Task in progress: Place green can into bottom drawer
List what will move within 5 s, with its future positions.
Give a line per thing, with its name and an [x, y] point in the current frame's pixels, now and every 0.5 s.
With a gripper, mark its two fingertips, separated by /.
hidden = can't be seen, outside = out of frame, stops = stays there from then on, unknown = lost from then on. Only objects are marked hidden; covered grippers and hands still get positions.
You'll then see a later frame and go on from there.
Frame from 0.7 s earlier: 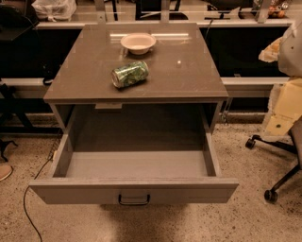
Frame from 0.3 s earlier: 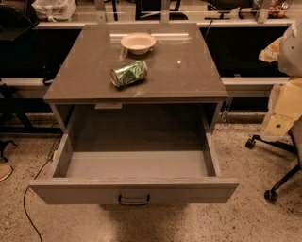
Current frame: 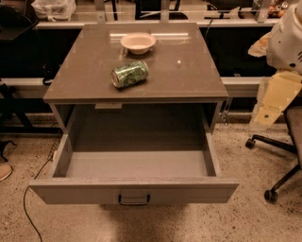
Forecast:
green can: [130, 74] [130, 74] [130, 74] [130, 74] [130, 74] [130, 74] [129, 74] [129, 75] [135, 74] [148, 81] [165, 103]
robot gripper: [258, 128]/[250, 52] [215, 100]/[206, 38] [180, 89]/[173, 33] [157, 88]/[152, 35] [148, 90]/[142, 42] [138, 92]/[132, 48] [136, 90]/[131, 56] [137, 86]/[135, 65] [144, 85]/[144, 68] [157, 93]/[157, 75] [172, 117]/[172, 98]

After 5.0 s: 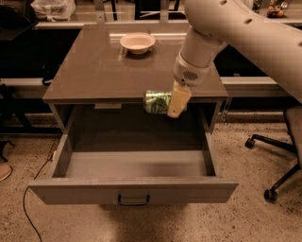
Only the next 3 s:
green can: [165, 103] [166, 109] [166, 115] [159, 128] [152, 136] [149, 141] [150, 144]
robot gripper: [172, 117]/[172, 98] [172, 123]/[172, 104] [172, 130]/[172, 111] [162, 142]/[164, 124] [153, 150]/[157, 133] [149, 154]/[154, 138] [150, 156]/[155, 139]

